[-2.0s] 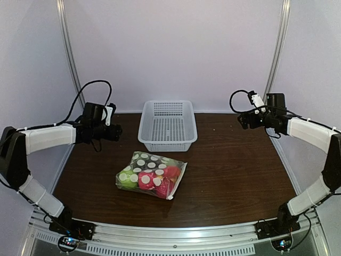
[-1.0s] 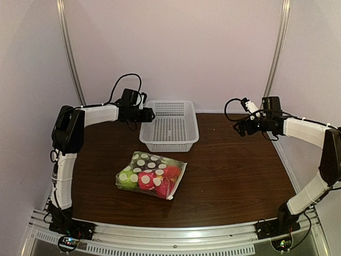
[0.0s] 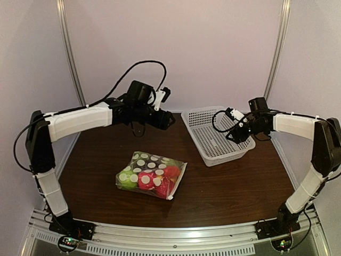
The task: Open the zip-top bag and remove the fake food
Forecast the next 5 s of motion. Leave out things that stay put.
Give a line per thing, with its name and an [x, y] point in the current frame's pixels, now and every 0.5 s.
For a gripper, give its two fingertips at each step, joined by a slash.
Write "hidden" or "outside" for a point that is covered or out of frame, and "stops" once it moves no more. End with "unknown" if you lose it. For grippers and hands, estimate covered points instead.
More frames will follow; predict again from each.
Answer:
white plastic basket: [217, 136] [219, 141] [224, 151] stops
polka-dot zip-top bag: [151, 175] [151, 175] [151, 175] [151, 175] [151, 174] [147, 171] [138, 163] [139, 173] [142, 173] [141, 167] [142, 163]
red-orange fake mango: [170, 172] [170, 172] [170, 172] [170, 172] [170, 172] [165, 169] [150, 154] [140, 150] [141, 151] [143, 148] [148, 146]
dark red fake apple: [164, 187] [164, 187] [164, 187] [164, 187] [163, 186] [156, 181] [134, 159] [134, 161] [136, 167] [135, 162] [133, 159]
green fake pear: [168, 164] [168, 164] [168, 164] [168, 164] [168, 163] [165, 162] [166, 159] hidden hidden [158, 153] [162, 154]
robot's left gripper: [163, 117]/[175, 122] [146, 128]/[156, 139] [137, 141]/[146, 152] [136, 147]/[148, 156] [135, 131]/[149, 136] [128, 126]/[143, 131] [108, 124]/[122, 133] [112, 133]/[122, 145] [117, 136]/[128, 149] [117, 136]/[127, 149] [129, 139]/[133, 144]
robot's right gripper: [226, 138]/[234, 130] [229, 157]/[233, 149] [231, 172]/[232, 162] [196, 176]/[194, 167] [182, 190]/[179, 179] [173, 181]/[173, 180] [148, 149]/[148, 149] [141, 145]/[141, 144] [141, 144]/[141, 144] [145, 140]/[145, 140] [148, 139]/[148, 139]

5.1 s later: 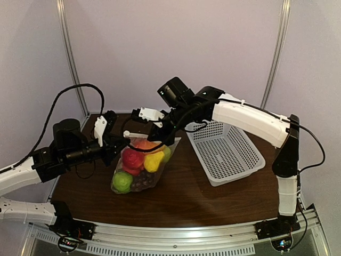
red-orange fake mango: [149, 146] [154, 149] [154, 149] [155, 150] [155, 151] [154, 151] [151, 151] [148, 149] [147, 148] [146, 150] [146, 152]
dark red fake apple: [133, 158] [134, 156] [135, 157] [135, 158] [135, 158] [134, 158] [129, 158] [127, 159] [127, 159] [126, 161] [125, 162]
green fake pear: [163, 154] [165, 158] [165, 159] [165, 159] [166, 161] [166, 161] [164, 161] [162, 158] [161, 155] [161, 157] [159, 160]
robot's left gripper: [128, 139]/[129, 140] [132, 138]/[132, 138] [133, 139]/[133, 139] [133, 139]/[133, 139] [132, 135]/[135, 139] [134, 138]/[134, 138] [126, 138]/[126, 138] [120, 138]/[120, 138] [118, 139]/[118, 139] [120, 141]/[120, 142] [120, 142]/[120, 142]
robot's right gripper: [149, 139]/[149, 139] [141, 139]/[142, 130] [131, 136]/[132, 127] [131, 135]/[131, 133] [131, 135]/[131, 133] [133, 136]/[133, 134] [145, 140]/[145, 138] [165, 143]/[165, 141] [179, 141]/[180, 140] [170, 131]/[172, 124] [160, 142]/[161, 135]

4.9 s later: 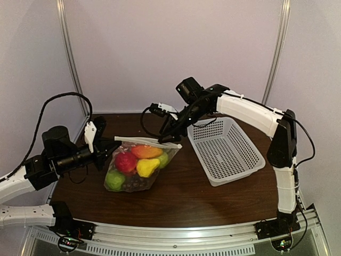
polka-dot zip-top bag: [139, 163] [135, 164] [134, 164] [132, 165] [139, 154] [140, 155] [141, 154] [144, 155] [143, 155] [141, 155] [138, 155]
red-orange fake mango: [147, 151] [144, 152] [140, 153] [136, 153] [138, 151] [139, 155] [139, 155] [143, 156] [144, 155] [142, 154] [137, 154]
dark red fake apple: [125, 162] [123, 162] [121, 163] [119, 164] [125, 162] [129, 168] [128, 166] [131, 165] [132, 164] [131, 164] [130, 166]
green fake pear: [160, 159] [157, 160] [154, 160] [152, 159] [155, 150] [151, 150] [154, 151] [158, 154] [158, 156] [156, 155] [152, 152]
robot's left gripper: [120, 142]/[120, 142] [118, 142]/[118, 142] [116, 142]/[116, 142] [113, 142]/[114, 143] [107, 132]/[120, 141] [123, 131]/[137, 137] [130, 135]/[131, 135] [138, 134]/[138, 134] [138, 130]/[138, 130] [135, 131]/[135, 131] [129, 133]/[129, 133]
robot's right gripper: [160, 142]/[161, 133] [159, 138]/[159, 138] [157, 140]/[158, 132] [155, 144]/[155, 144] [147, 128]/[147, 128] [146, 129]/[146, 129] [146, 129]/[147, 128] [156, 126]/[157, 121] [151, 150]/[153, 142] [142, 159]/[148, 146] [136, 161]/[147, 145]

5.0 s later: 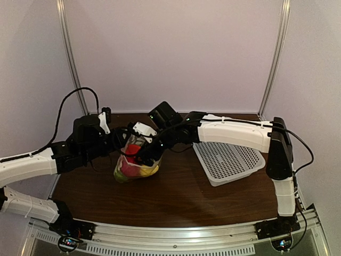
polka-dot zip-top bag: [137, 155] [137, 154] [137, 153] [137, 152] [134, 152] [135, 152] [136, 153] [137, 153] [143, 155] [151, 157] [152, 157]
red-orange fake mango: [136, 154] [136, 153] [142, 142] [176, 120] [205, 129] [207, 145] [203, 150] stops
dark red fake apple: [130, 166] [130, 166] [129, 166] [129, 164] [125, 161] [125, 161] [125, 161] [126, 161] [135, 161] [141, 163] [141, 163]
green fake pear: [151, 152] [150, 150] [148, 150] [148, 147] [146, 153] [146, 155] [147, 156] [148, 157] [155, 160] [163, 164] [163, 165]
robot's left gripper: [129, 133]/[129, 133] [127, 133]/[127, 133] [125, 132]/[125, 132] [125, 130]/[125, 130] [126, 126]/[126, 126] [129, 127]/[129, 127] [131, 128]/[131, 128] [134, 130]/[134, 130] [146, 123]/[146, 123] [148, 132]/[148, 132] [148, 130]/[148, 130]
robot's right gripper: [136, 161]/[147, 146] [138, 156]/[143, 147] [143, 149]/[147, 142] [168, 122]/[173, 117] [209, 129]/[214, 128] [206, 143]/[212, 144] [205, 138]/[215, 137] [175, 124]/[179, 118] [155, 130]/[156, 122] [152, 150]/[152, 139] [148, 167]/[148, 152]

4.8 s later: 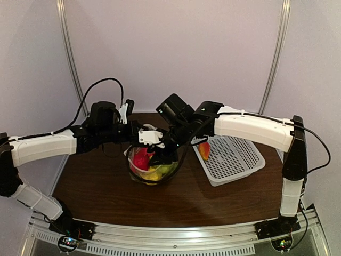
dark red fake apple: [141, 163] [141, 163] [141, 164] [149, 147] [185, 137] [219, 133] [221, 142] [219, 147] [215, 152] stops
robot's left gripper: [147, 130]/[148, 130] [149, 130]/[149, 130] [148, 133]/[148, 133] [147, 132]/[147, 132] [146, 131]/[146, 131] [144, 132]/[145, 132] [145, 133]/[145, 133] [146, 132]/[146, 132] [150, 132]/[150, 132] [150, 136]/[150, 136] [146, 142]/[146, 142]
robot's right gripper: [150, 165]/[149, 152] [144, 169]/[144, 150] [142, 171]/[143, 157] [152, 155]/[153, 140] [183, 132]/[186, 121] [217, 137]/[225, 131] [213, 141]/[223, 133] [204, 118]/[214, 110] [153, 136]/[155, 125] [150, 159]/[153, 146] [148, 166]/[153, 150]

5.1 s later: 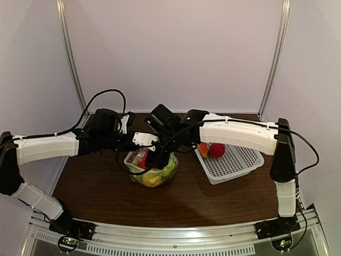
dark red fake apple: [217, 150] [216, 150] [216, 150] [216, 150] [216, 150] [216, 150] [216, 150] [217, 151] [220, 156] [220, 159] [219, 161]
green fake pear: [164, 168] [166, 169] [166, 169] [166, 171] [167, 161] [166, 147] [187, 120] [222, 132] [223, 139] [224, 142] [223, 142]
robot's left gripper: [145, 143]/[146, 143] [148, 143]/[148, 143] [150, 140]/[150, 140] [148, 140]/[149, 140] [152, 134]/[152, 134] [152, 135]/[152, 135] [152, 136]/[153, 136] [155, 136]/[155, 136] stops
robot's right gripper: [148, 166]/[153, 151] [156, 168]/[160, 152] [158, 168]/[160, 154] [159, 171]/[161, 161] [160, 163]/[161, 156] [154, 148]/[155, 140] [182, 111]/[185, 107] [216, 129]/[220, 126] [216, 138]/[222, 133] [209, 130]/[216, 124] [167, 132]/[169, 124]

